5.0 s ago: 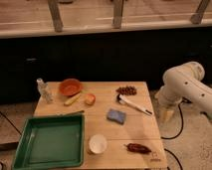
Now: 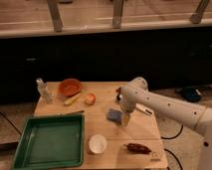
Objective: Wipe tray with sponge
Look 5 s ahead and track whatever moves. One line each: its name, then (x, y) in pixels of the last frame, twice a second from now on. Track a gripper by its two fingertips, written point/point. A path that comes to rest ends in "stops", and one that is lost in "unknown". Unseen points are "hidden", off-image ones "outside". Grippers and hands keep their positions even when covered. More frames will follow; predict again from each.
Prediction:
blue sponge: (116, 116) (114, 116) (112, 117) (110, 117) (109, 117) (107, 117) (105, 117) (103, 117) (101, 117) (99, 117) (97, 117)
robot's right gripper: (124, 126)/(121, 108) (122, 127)/(119, 109) (121, 127)/(118, 110) (120, 127)/(118, 111) (119, 126)/(117, 114) (119, 120)/(119, 117) (119, 119)/(119, 116) (117, 117)/(117, 115) (113, 117)/(112, 115) (106, 117)/(105, 115) (98, 118)/(98, 115)

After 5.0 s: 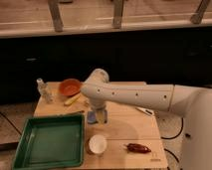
blue sponge: (97, 117) (93, 119) (89, 121) (85, 123) (81, 125) (77, 127) (73, 129) (69, 131) (65, 132) (61, 134) (57, 136)
robot's right gripper: (98, 118)/(98, 115) (89, 119)/(88, 117) (79, 122)/(78, 120) (75, 124)/(73, 122) (70, 126)/(68, 124) (66, 129)/(64, 128) (62, 132)/(60, 130) (59, 134)/(58, 132) stops

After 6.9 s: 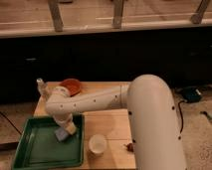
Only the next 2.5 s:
blue sponge: (64, 133) (55, 140) (55, 144) (65, 140) (62, 134) (54, 133)
robot's right gripper: (66, 132)/(65, 130) (54, 137)/(52, 136) (56, 144)/(54, 142) (70, 138)/(68, 137) (65, 131)/(63, 130) (53, 137)/(51, 136)

